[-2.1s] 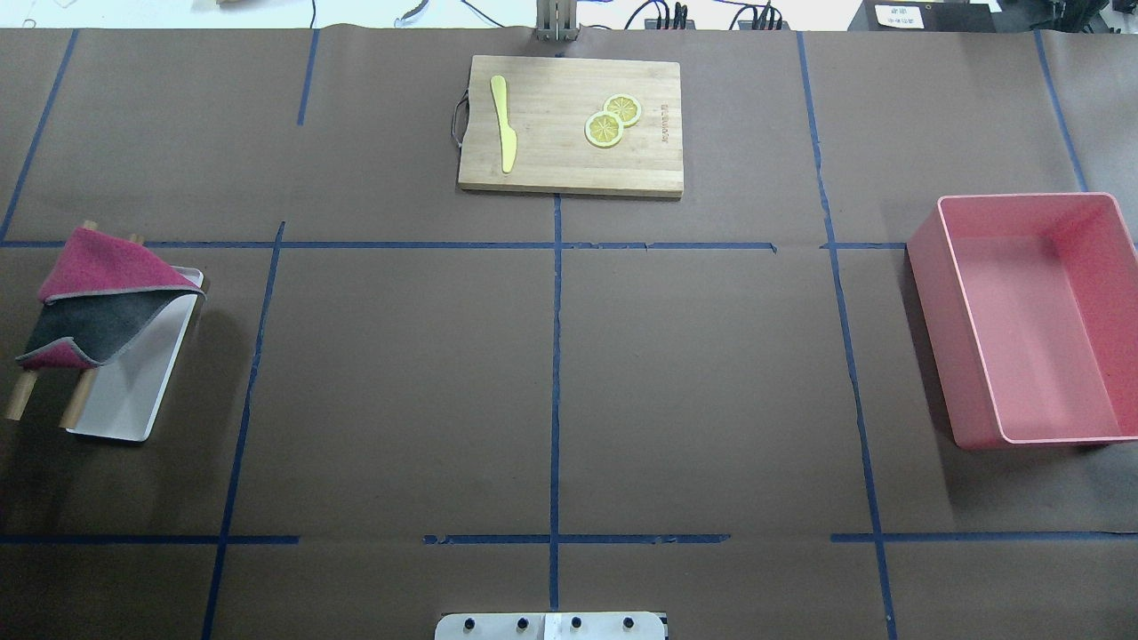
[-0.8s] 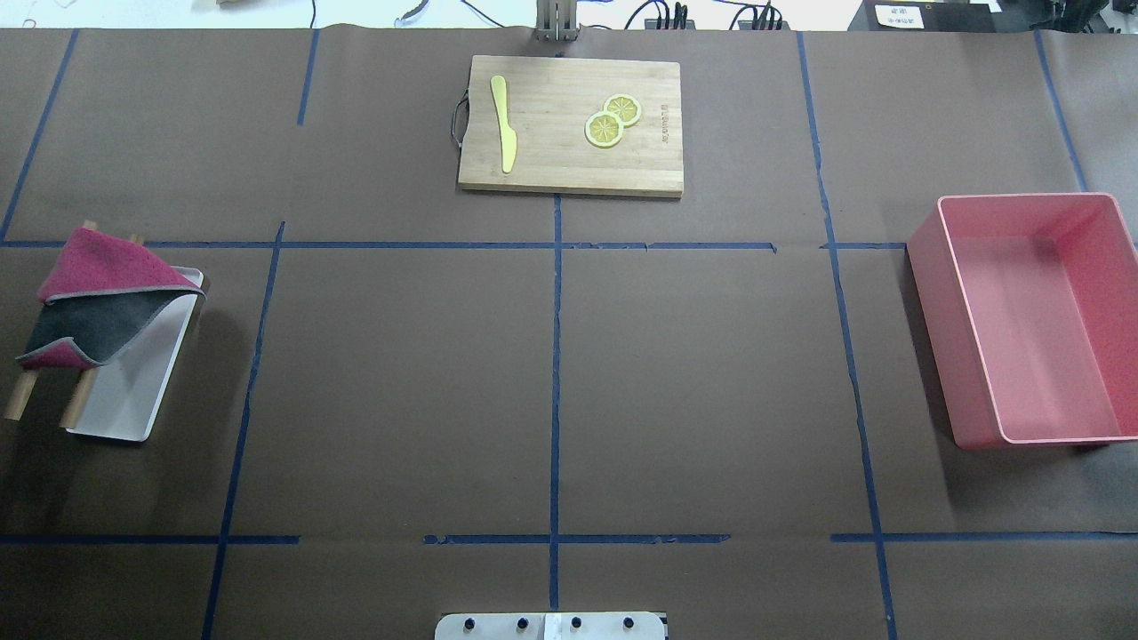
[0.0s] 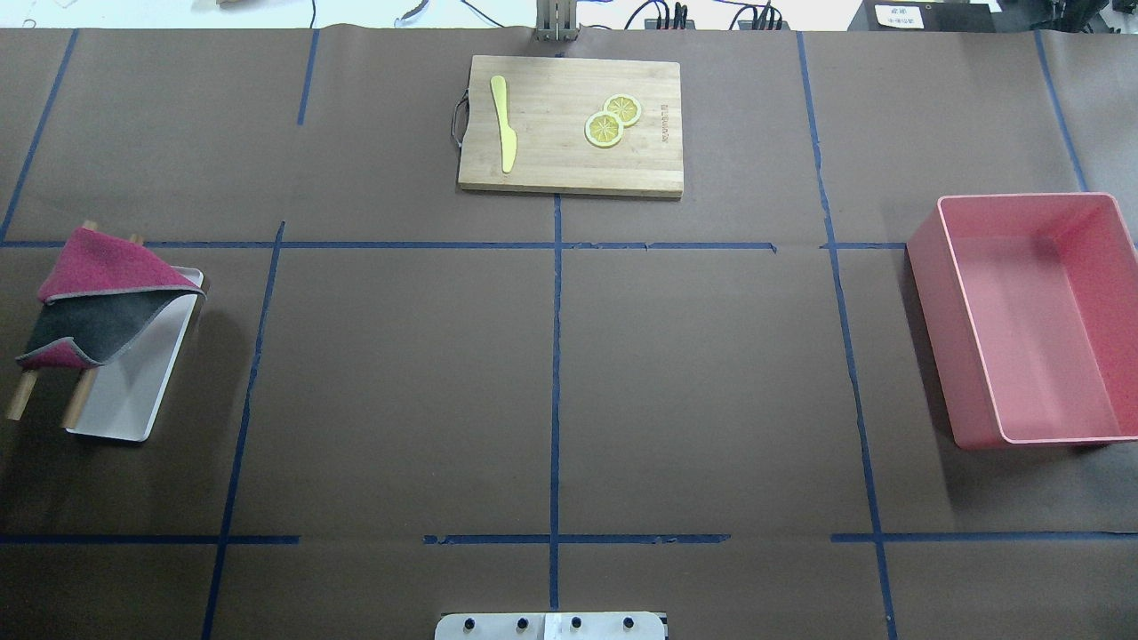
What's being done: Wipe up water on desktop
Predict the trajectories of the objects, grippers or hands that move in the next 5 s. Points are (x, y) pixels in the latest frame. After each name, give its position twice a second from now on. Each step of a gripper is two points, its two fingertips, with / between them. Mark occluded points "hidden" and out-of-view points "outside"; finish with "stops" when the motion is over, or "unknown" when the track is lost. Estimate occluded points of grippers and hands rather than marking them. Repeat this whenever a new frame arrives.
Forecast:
pink and grey cloth: (101, 300) (101, 300) (101, 300) (101, 300) (102, 297) (103, 294) (112, 280) (199, 260) (355, 279) (467, 289) (578, 298)
robot's left gripper: outside outside/(14, 249) (6, 261)/(75, 260) (33, 273)/(92, 274) (62, 276)/(85, 276) (73, 271)/(76, 271) (79, 258)/(83, 258) (168, 220)/(171, 219) (335, 248)/(338, 247) (469, 263)/(472, 261) (552, 257)/(555, 255)
robot's right gripper: outside outside outside outside outside outside outside outside (1025, 263)/(1074, 254) (863, 252)/(913, 242) (728, 277)/(784, 259)

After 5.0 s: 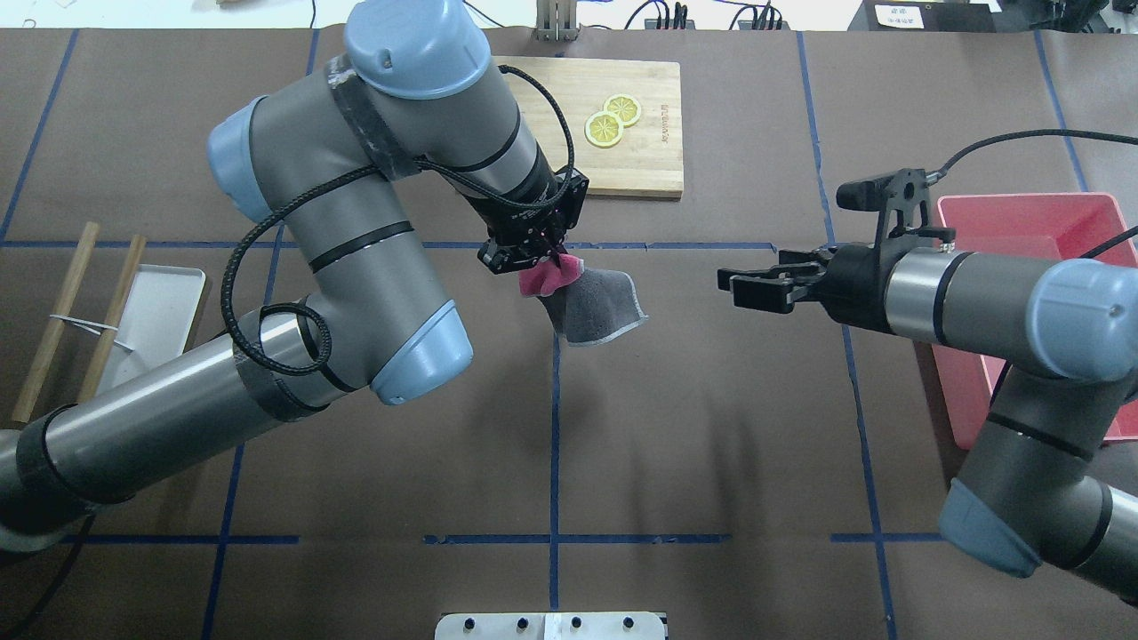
pink and grey cloth: (585, 299) (604, 292) (620, 306) (631, 325) (641, 345) (651, 366) (659, 361) (663, 357) (671, 352) (718, 362) (765, 373)
robot's left gripper: (555, 256)/(557, 254) (577, 249)/(580, 247) (596, 260)/(598, 258) (614, 290)/(616, 287) (628, 316)/(630, 314) (634, 323)/(636, 320) (634, 323)/(636, 321) (635, 325)/(645, 315) (612, 318)/(659, 270) (520, 250)/(573, 196) (434, 259)/(494, 218)
robot's right gripper: (722, 279)/(778, 261) (657, 321)/(717, 290) (624, 344)/(685, 304) (611, 348)/(673, 306) (611, 349)/(673, 306) (613, 346)/(665, 311) (629, 334)/(647, 322) (638, 333)/(642, 330) (641, 336)/(645, 334) (678, 344)/(682, 343) (756, 356)/(761, 356)

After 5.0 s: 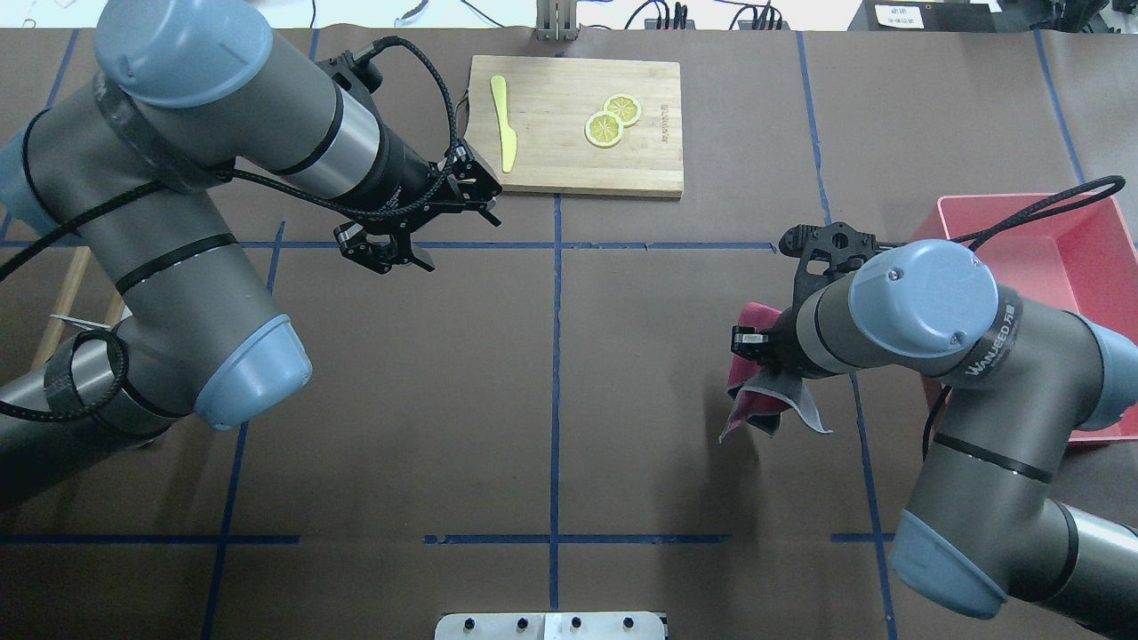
pink and grey cloth: (768, 373) (754, 399) (669, 402) (693, 403) (754, 404) (783, 407) (710, 411) (616, 404) (685, 404) (754, 404) (813, 410)
robot's left gripper: (433, 259)/(493, 218) (414, 257)/(473, 219) (404, 248)/(464, 210) (395, 247)/(455, 208) (371, 236)/(431, 197) (309, 208)/(373, 173) (211, 191)/(278, 164) (179, 195)/(247, 171) (169, 194)/(240, 169) stops
robot's right gripper: (759, 358)/(764, 358) (753, 382)/(758, 382) (660, 374)/(664, 375) (619, 369)/(623, 369) (727, 385)/(731, 386) (786, 386)/(790, 386) (701, 386)/(705, 386) (614, 377)/(618, 378) (651, 380)/(655, 380) (744, 378)/(749, 378) (806, 382)/(810, 382)

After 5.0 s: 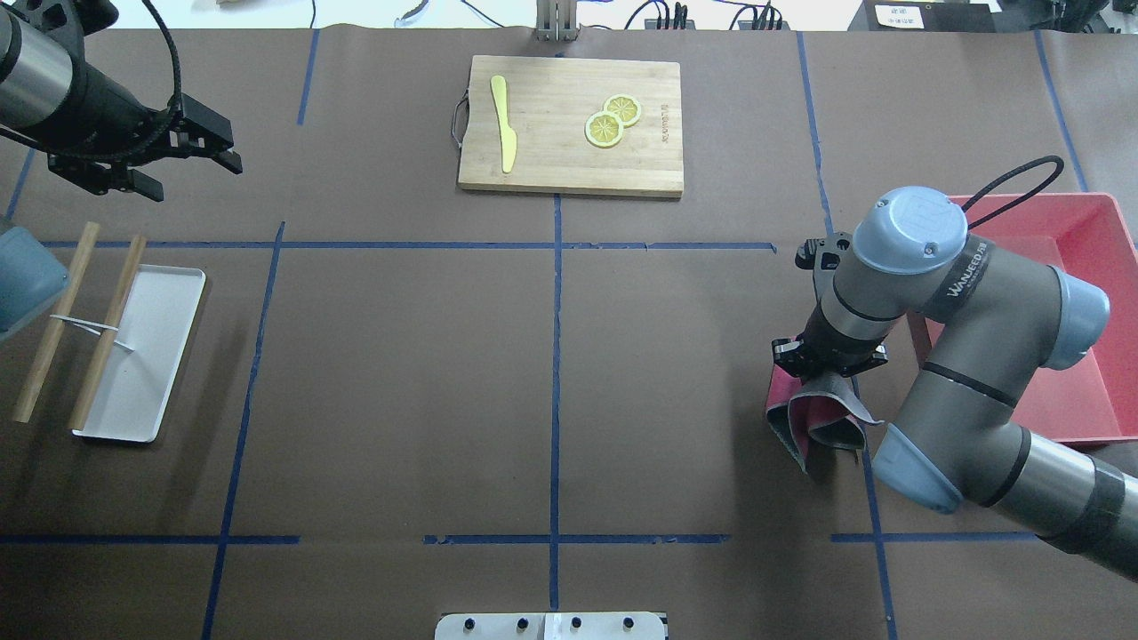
pink and grey cloth: (816, 411) (712, 408) (628, 391) (749, 346) (995, 321) (1053, 322) (1063, 328) (1037, 337) (1028, 340) stops
robot's left gripper: (164, 192)/(236, 166) (162, 189)/(234, 163) (159, 188)/(232, 162) (156, 191)/(228, 165) (155, 191)/(227, 165) (153, 191)/(226, 164) (153, 190)/(225, 164) (152, 191)/(224, 165) (115, 212)/(188, 198) outside/(43, 196) outside
robot's right gripper: (804, 383)/(808, 383) (703, 383)/(707, 383) (627, 362)/(631, 363) (742, 322)/(747, 323) (964, 297)/(969, 298) (1092, 303)/(1096, 303) (1089, 300)/(1104, 300) (1073, 295)/outside (1076, 292)/outside (1126, 271)/outside outside

